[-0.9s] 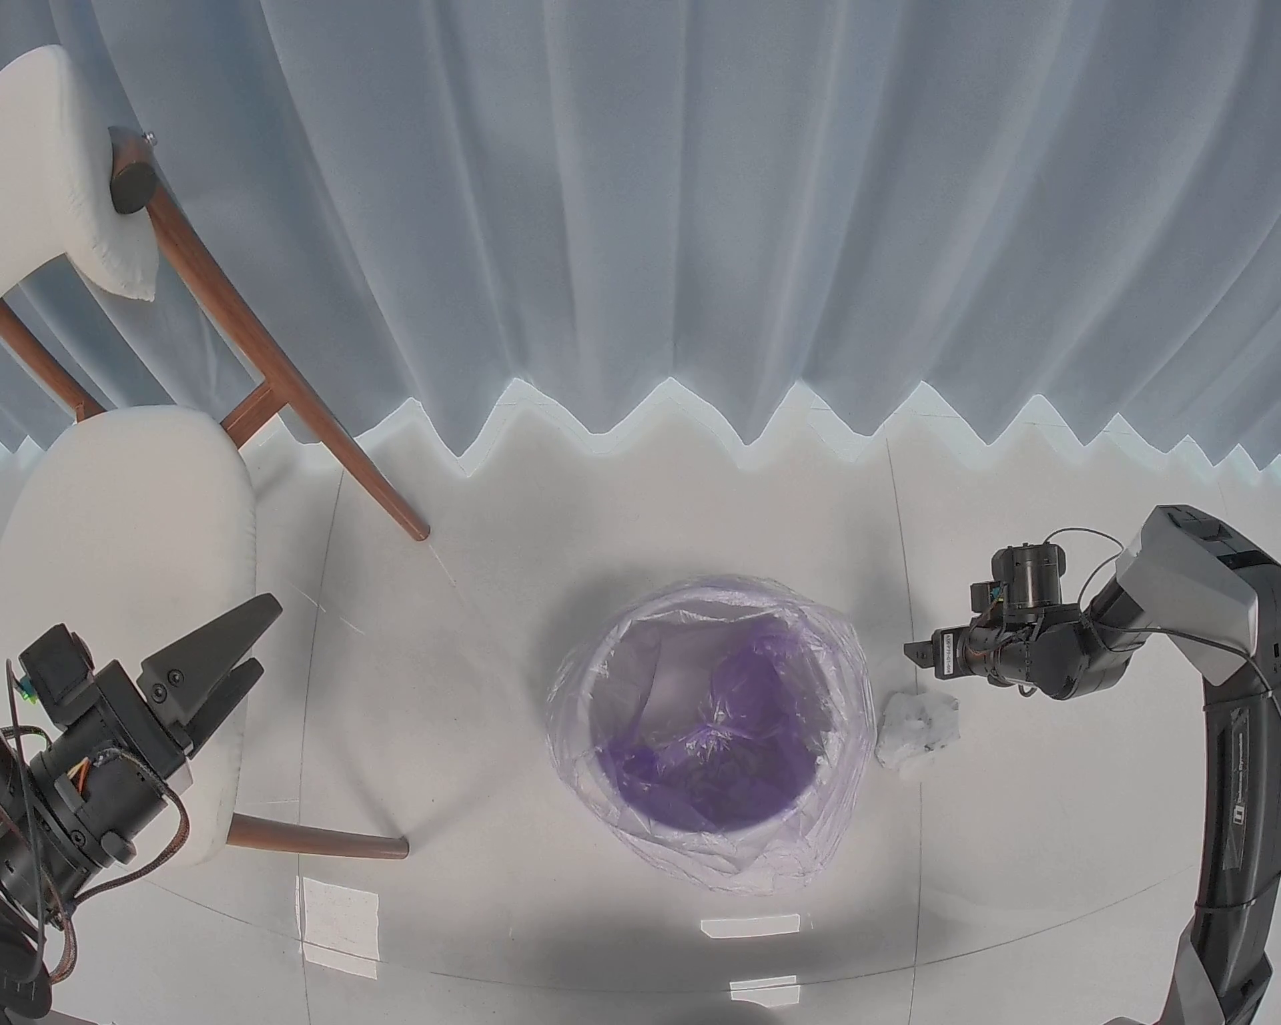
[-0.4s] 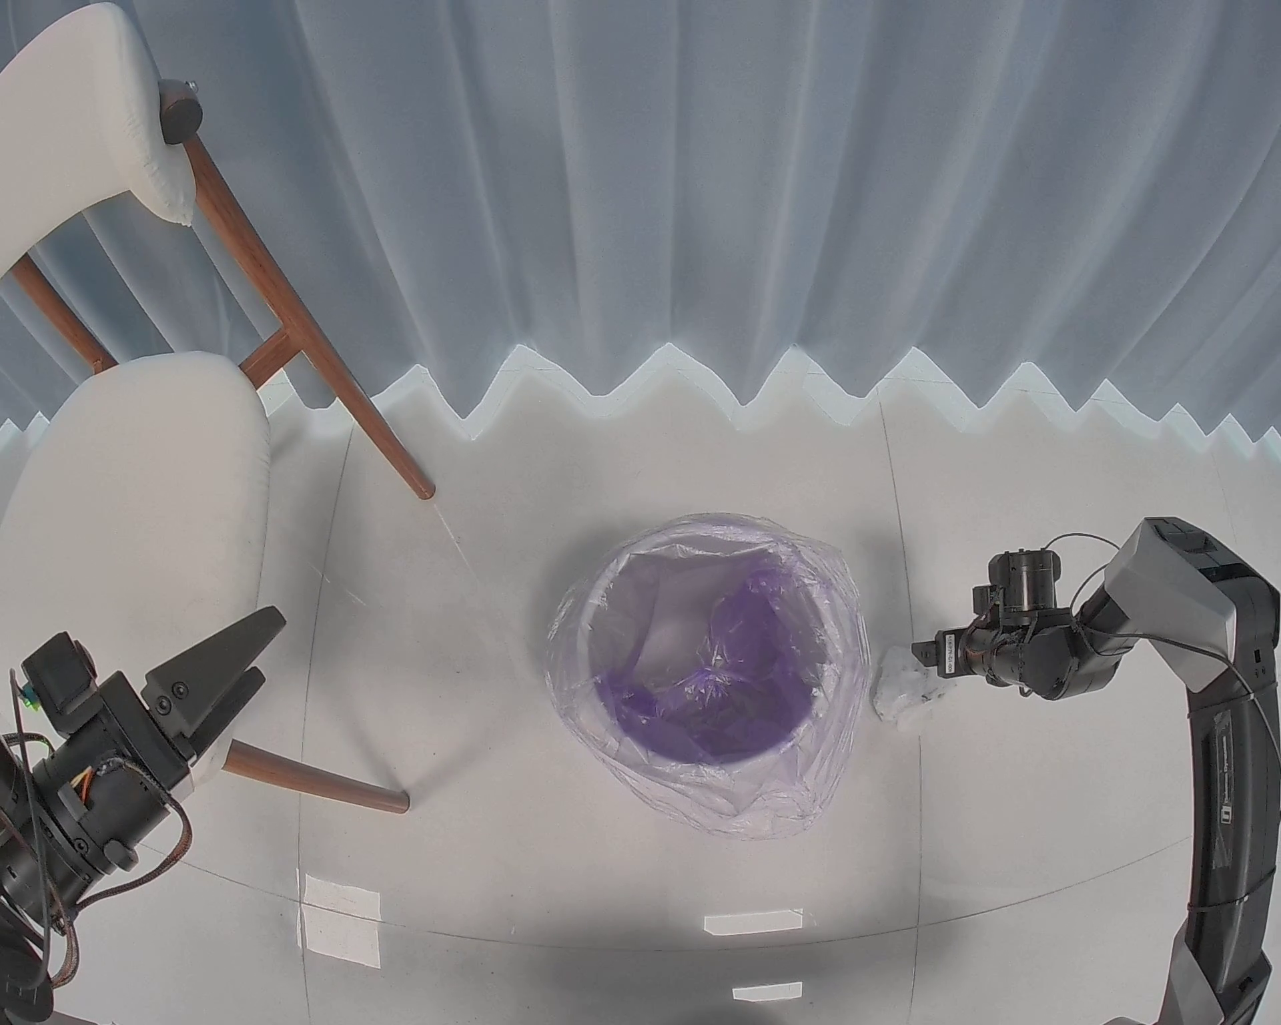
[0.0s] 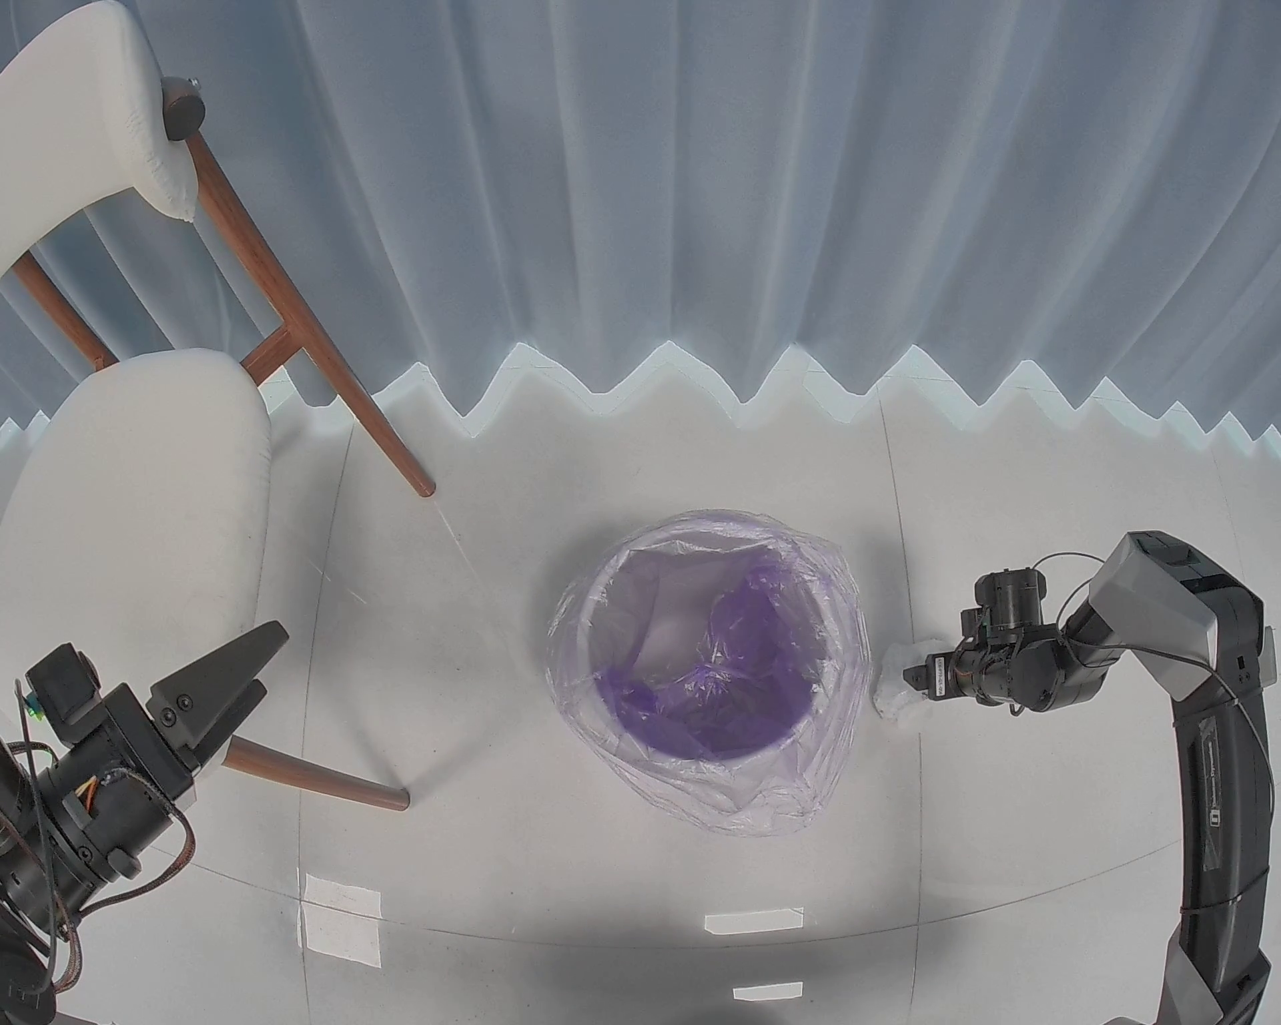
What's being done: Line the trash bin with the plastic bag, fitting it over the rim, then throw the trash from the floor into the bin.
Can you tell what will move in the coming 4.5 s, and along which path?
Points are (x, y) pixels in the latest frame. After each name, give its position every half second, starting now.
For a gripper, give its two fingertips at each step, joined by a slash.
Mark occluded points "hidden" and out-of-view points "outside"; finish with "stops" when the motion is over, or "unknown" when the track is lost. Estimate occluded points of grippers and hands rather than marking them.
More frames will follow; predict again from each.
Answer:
crumpled white trash wad: (913, 681) (923, 661) (880, 626) (797, 625) (729, 647) (721, 655) (707, 693) stops
robot's left gripper: (258, 684)/(276, 635) (256, 696)/(277, 650) (250, 726)/(280, 690) (155, 686)/(199, 650) (71, 646)/(114, 617) (44, 624)/(86, 614) (58, 659)/(98, 661) (87, 775)/(146, 819) (75, 832)/(155, 892) (16, 847)/(93, 863)
robot's right gripper: (909, 675)/(974, 664) (946, 653)/(952, 653) (972, 581)/(979, 581) (848, 632)/(856, 629) (773, 650)/(780, 647) (755, 658)/(769, 653) (729, 624)/(820, 593) (959, 600)/(1042, 574) (1141, 722)/(1206, 684) (1181, 859)/(1252, 809)

